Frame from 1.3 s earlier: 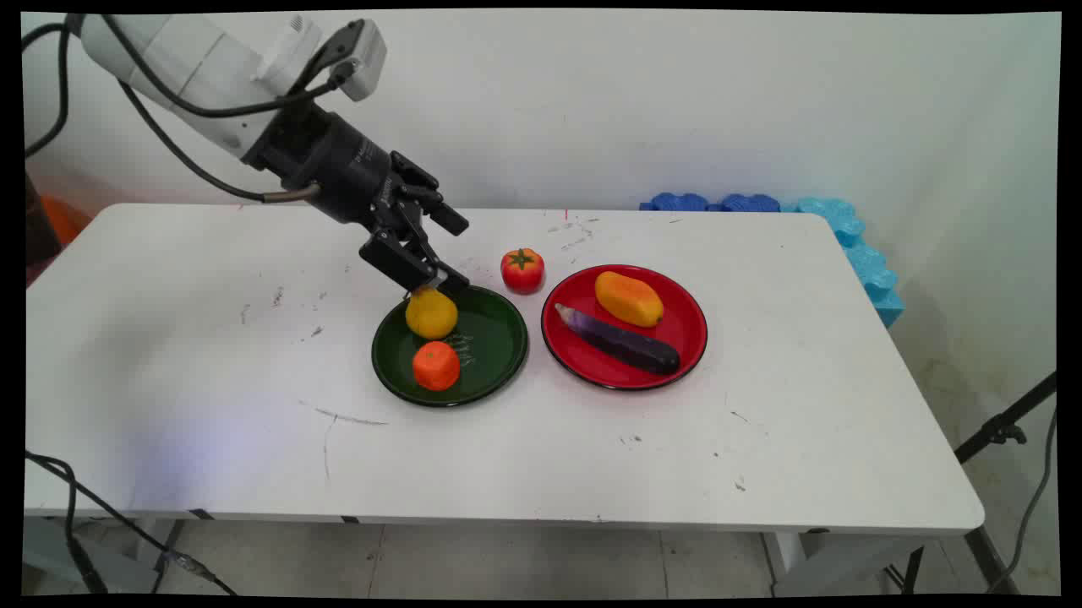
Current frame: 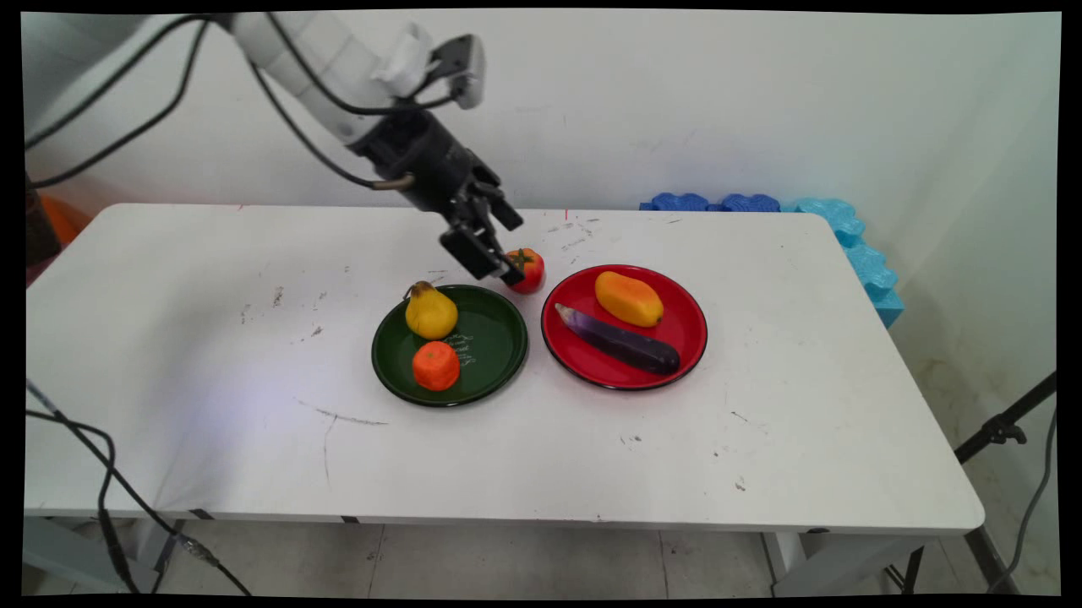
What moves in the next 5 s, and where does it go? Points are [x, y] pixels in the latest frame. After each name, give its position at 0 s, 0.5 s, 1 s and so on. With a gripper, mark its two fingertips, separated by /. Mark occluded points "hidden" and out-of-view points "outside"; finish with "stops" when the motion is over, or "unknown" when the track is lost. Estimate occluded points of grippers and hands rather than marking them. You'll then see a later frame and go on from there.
purple eggplant: [620, 341] [620, 341] [620, 341] [620, 341] [620, 341] [620, 341] [623, 329] [620, 320] [595, 329] [572, 365] [551, 399]
black robot gripper: [519, 279]/[517, 223] [553, 292]/[555, 238] [573, 321]/[583, 269] [586, 341]/[600, 290] [598, 358]/[614, 311] [608, 356]/[620, 328] [614, 342]/[624, 317] [613, 330]/[621, 307] [587, 340]/[592, 316] [565, 378]/[571, 354] [546, 414]/[553, 388]

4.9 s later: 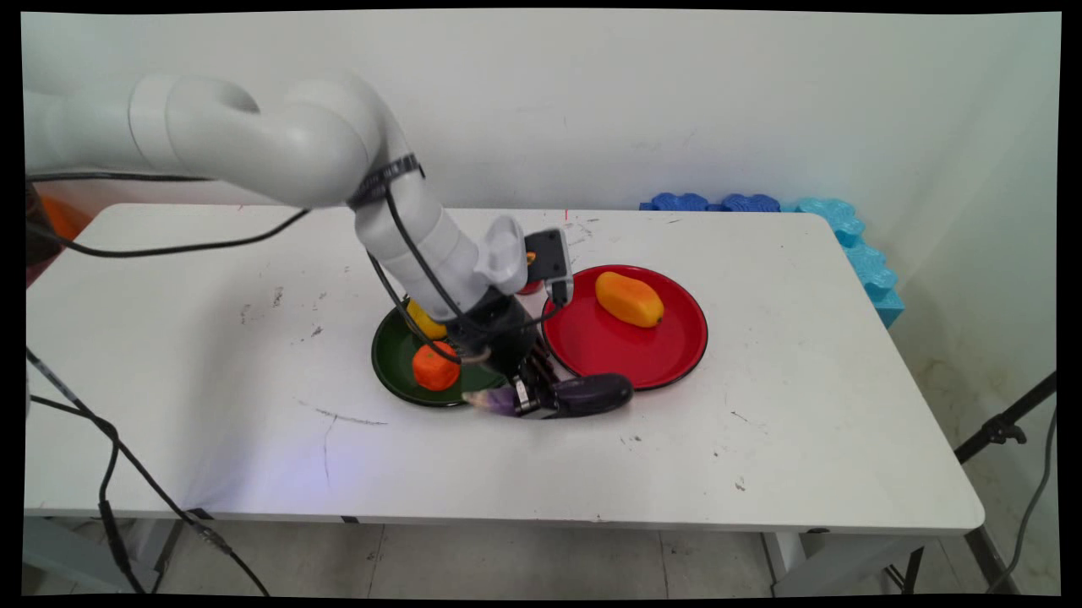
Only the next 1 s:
purple eggplant: [551, 397] [548, 411] [549, 421]
black robot gripper: [546, 412]/[553, 387] [546, 425]/[551, 398] [563, 446]/[556, 395]

